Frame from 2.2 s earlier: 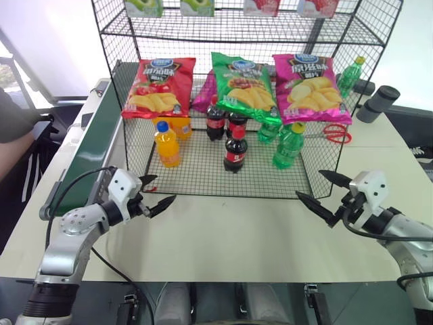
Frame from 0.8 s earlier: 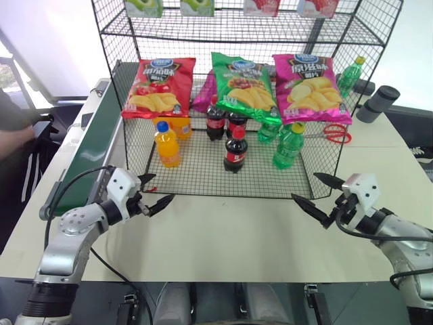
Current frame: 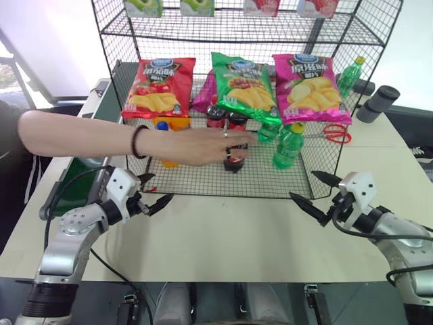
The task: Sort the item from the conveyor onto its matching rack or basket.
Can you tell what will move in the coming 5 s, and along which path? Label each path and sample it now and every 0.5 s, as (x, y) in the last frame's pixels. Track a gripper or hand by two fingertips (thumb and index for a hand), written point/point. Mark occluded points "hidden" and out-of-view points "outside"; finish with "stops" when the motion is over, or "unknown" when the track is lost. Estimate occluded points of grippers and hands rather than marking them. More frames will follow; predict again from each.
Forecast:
cola bottle with red cap: (235, 150) (227, 163) (198, 143) (157, 98) (116, 53) (111, 63) (105, 73) (98, 86) (89, 101) (79, 119) (67, 140)
left gripper: (155, 175)/(174, 194) (156, 175)/(175, 194) (136, 169)/(157, 184) (101, 159)/(127, 166) (66, 148)/(97, 148) (66, 154)/(99, 153) (70, 155)/(103, 153) (71, 155)/(104, 154) (69, 155)/(102, 154) (62, 159)/(95, 156) (56, 160)/(89, 156)
right gripper: (311, 171)/(289, 192) (309, 171)/(286, 192) (305, 170)/(283, 191) (299, 169)/(279, 190) (294, 169)/(274, 190) (271, 169)/(252, 193) (252, 171)/(235, 197) (243, 172)/(226, 199) (237, 168)/(220, 197) stops
human hand: (233, 157)/(252, 153) (221, 161)/(236, 150) (185, 134)/(198, 123) (142, 83)/(158, 76) (99, 33)/(118, 29) outside outside outside outside outside outside

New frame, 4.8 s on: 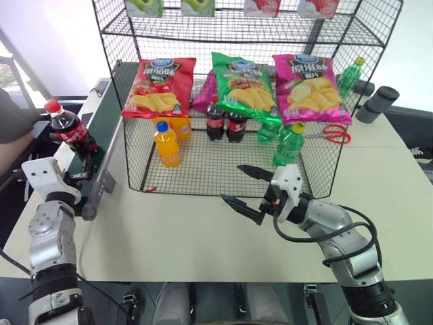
cola bottle with red cap: (72, 131) (59, 153) (110, 163) (162, 174) (210, 183) (225, 186) (229, 181) (244, 154) (235, 150) stops
left gripper: (56, 160)/(91, 155) (56, 160)/(87, 156) (112, 169)/(135, 174) (167, 177)/(183, 192) (217, 185)/(225, 209) (232, 186)/(237, 213) (223, 179)/(231, 209) (181, 179)/(196, 201) (180, 176)/(197, 198) (182, 175)/(199, 197) (173, 176)/(189, 197)
right gripper: (237, 167)/(220, 195) (236, 167)/(219, 196) (232, 168)/(217, 197) (229, 169)/(214, 198) (225, 171)/(214, 202) (230, 174)/(215, 201) (233, 170)/(219, 192) (251, 146)/(230, 158) (246, 144)/(225, 150) (253, 139)/(229, 149) (312, 172)/(290, 193)

